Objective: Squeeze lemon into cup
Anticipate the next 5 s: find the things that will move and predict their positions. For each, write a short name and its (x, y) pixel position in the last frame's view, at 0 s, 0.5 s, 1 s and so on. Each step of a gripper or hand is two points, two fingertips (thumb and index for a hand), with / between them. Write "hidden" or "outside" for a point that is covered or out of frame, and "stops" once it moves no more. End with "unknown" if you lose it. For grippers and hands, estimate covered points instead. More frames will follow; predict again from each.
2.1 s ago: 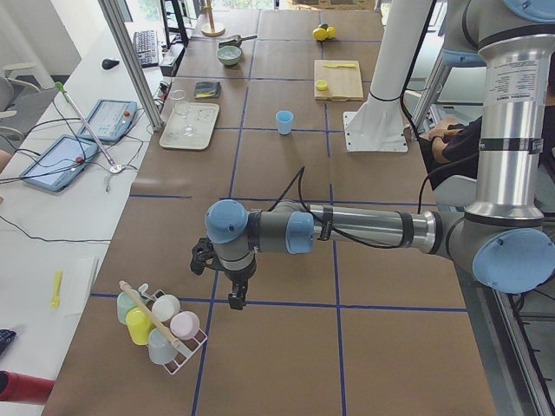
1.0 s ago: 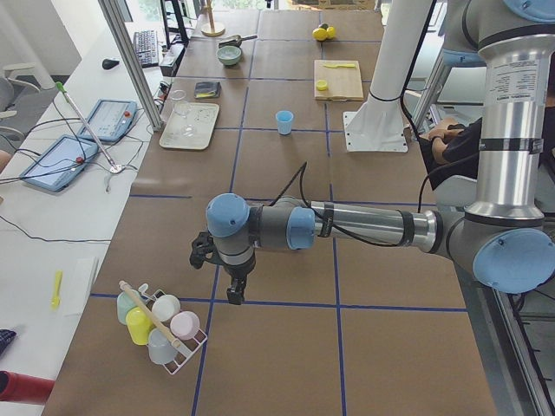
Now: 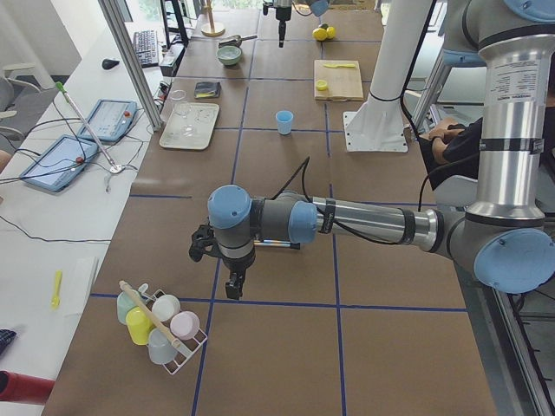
yellow lemon slice: (322, 84) (322, 84) (322, 84) (322, 84) (322, 84) (322, 84) (321, 84) (321, 83) (319, 81) (317, 78) (312, 75)
human hand on the right: (442, 132)/(430, 131) (443, 130)/(433, 126) (443, 129)/(435, 122) stops
robot's left gripper: (239, 294)/(248, 264) (236, 289)/(246, 259) (235, 285)/(245, 255) stops
robot's right gripper: (281, 48)/(281, 41) (301, 72)/(302, 64) (317, 83)/(318, 75) (322, 90)/(322, 81) (324, 91)/(323, 83) (325, 92)/(324, 84) (324, 92)/(324, 85) (324, 91)/(323, 86) (323, 91)/(323, 85) (322, 88)/(321, 83) (318, 86)/(318, 82)

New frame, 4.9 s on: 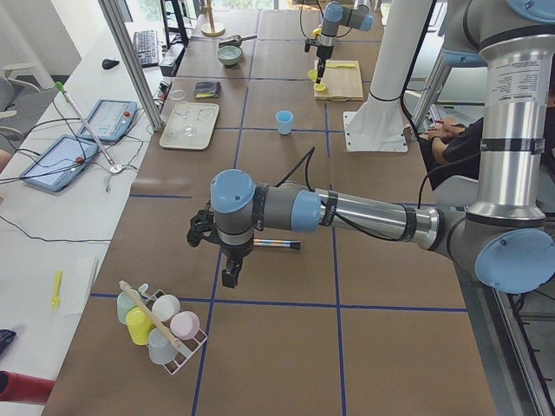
yellow lemon slice: (313, 75) (306, 76) (298, 78) (290, 84) (282, 96) (278, 101) hidden hidden hidden hidden hidden
robot's left gripper: (234, 283)/(244, 253) (234, 283)/(244, 253) (234, 284)/(244, 254) (234, 287)/(244, 257) (235, 292)/(245, 261) (234, 294)/(244, 264) (234, 294)/(244, 264) (233, 292)/(242, 262) (223, 269)/(232, 241) (225, 231)/(231, 206) (243, 224)/(248, 201)
robot's right gripper: (319, 86)/(319, 82) (314, 87)/(314, 83) (303, 90)/(304, 85) (292, 97)/(293, 92) (284, 109)/(285, 103) (282, 117)/(284, 110) (284, 119)/(285, 109) (285, 118)/(287, 106) (282, 101)/(282, 89) (269, 68)/(268, 57) (265, 34)/(263, 27)

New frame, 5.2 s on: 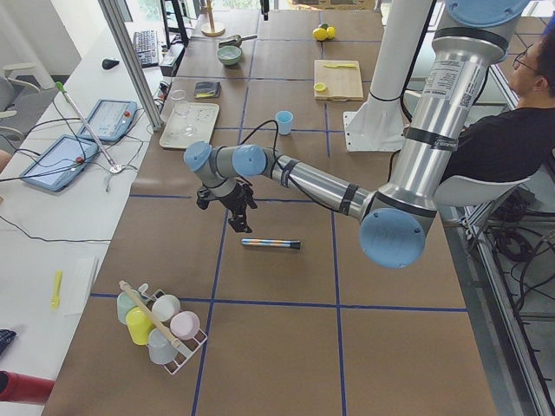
steel muddler with black tip: (271, 244) (271, 244) (271, 244) (271, 244) (271, 244) (271, 245) (268, 231) (257, 191) (247, 151) (252, 129) (260, 110)
robot's left gripper: (249, 231)/(255, 209) (249, 252)/(253, 229) (251, 252)/(255, 230) (254, 251)/(257, 230) (255, 253)/(258, 232) (257, 252)/(259, 238) (257, 245)/(258, 238) (245, 214)/(246, 208) (232, 157)/(235, 152) (240, 106)/(243, 101) (254, 85)/(256, 80)
robot's right gripper: (268, 23)/(265, 18) (271, 19)/(269, 14) (271, 19)/(269, 14) (271, 19)/(269, 14) (271, 18)/(269, 13) (271, 18)/(269, 13) (270, 18)/(269, 13) (270, 16)/(268, 11) (270, 13)/(269, 8) (272, 11)/(271, 5) (275, 9)/(275, 3)

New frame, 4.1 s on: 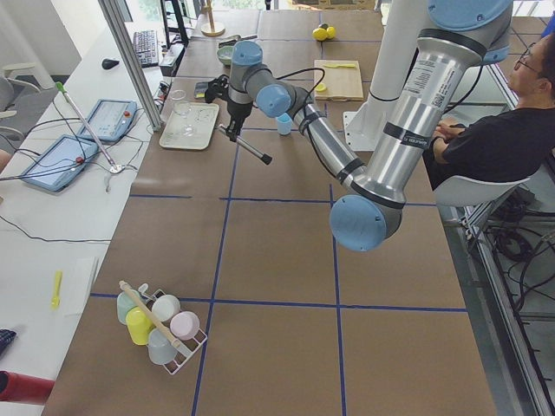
steel muddler with black tip: (245, 145) (253, 126) (261, 107) (269, 88) (271, 93) (273, 101) (275, 106) (274, 108) (269, 102) (266, 104) (272, 130)
robot's left gripper: (232, 146)/(235, 141) (242, 101)/(245, 96) (255, 83)/(258, 78) (268, 88)/(270, 82) (269, 95)/(271, 89) (268, 98)/(270, 93) (267, 103)/(269, 98) (270, 107)/(272, 102) (269, 96)/(271, 91) (254, 99)/(256, 94) (249, 128)/(250, 122)
robot's right gripper: (270, 13)/(269, 8) (273, 11)/(272, 5) (275, 8)/(275, 2) (280, 7)/(279, 0) stops

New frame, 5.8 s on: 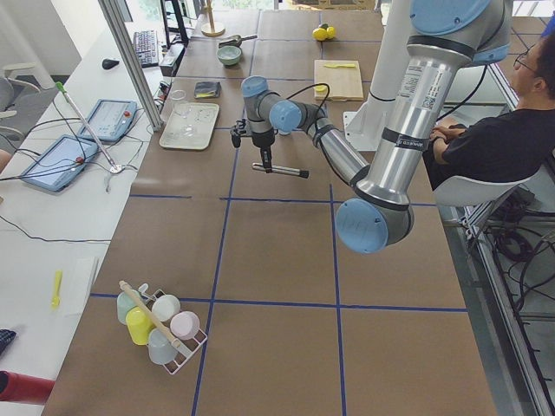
steel muddler with black tip: (280, 170) (281, 185) (282, 201) (282, 214) (281, 215) (279, 217) (278, 218) (278, 218) (278, 218) hidden hidden
robot's left gripper: (268, 170)/(268, 165) (271, 195)/(271, 190) (271, 211)/(271, 207) (269, 219)/(270, 214) (267, 221)/(267, 216) (261, 221)/(262, 208) (242, 204)/(243, 186) (214, 208)/(221, 187) (213, 257)/(226, 232) (235, 300)/(247, 270) (241, 309)/(252, 278)

